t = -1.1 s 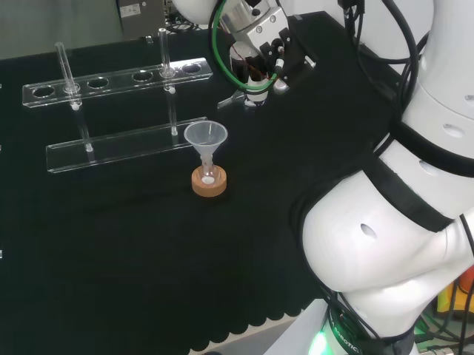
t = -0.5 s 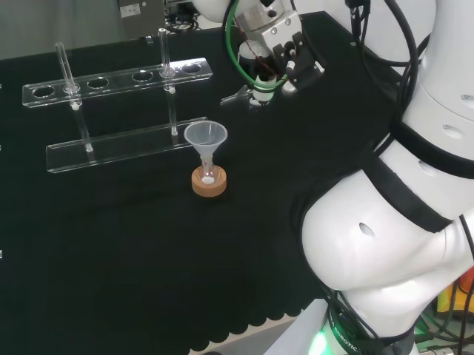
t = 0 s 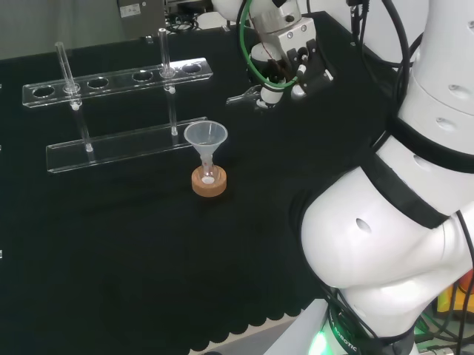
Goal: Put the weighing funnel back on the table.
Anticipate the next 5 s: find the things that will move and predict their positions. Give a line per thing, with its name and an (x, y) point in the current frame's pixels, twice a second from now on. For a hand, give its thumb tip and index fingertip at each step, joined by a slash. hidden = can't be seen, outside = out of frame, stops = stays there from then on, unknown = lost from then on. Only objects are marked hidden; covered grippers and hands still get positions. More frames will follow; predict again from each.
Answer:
glass weighing funnel: (250, 95) (253, 101) (255, 107) (255, 113) (254, 120) (253, 127) (251, 135) (247, 136) (247, 136) (244, 140) (243, 141)
five-fingered robot hand: (261, 106)/(260, 84) (263, 112)/(263, 90) (265, 118)/(264, 97) (263, 124)/(263, 103) (262, 130)/(262, 110) (261, 137)/(260, 118) (259, 144)/(258, 126) (253, 146)/(253, 128) (254, 146)/(254, 128) (249, 150)/(249, 132) (249, 151)/(248, 132)

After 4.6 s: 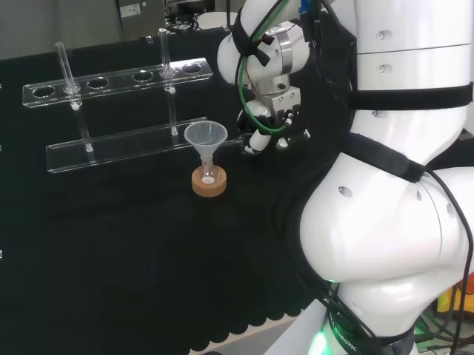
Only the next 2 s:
five-fingered robot hand: (248, 151)/(248, 132) (249, 151)/(247, 132) (250, 152)/(247, 131) (251, 144)/(247, 119) (253, 132)/(247, 101)

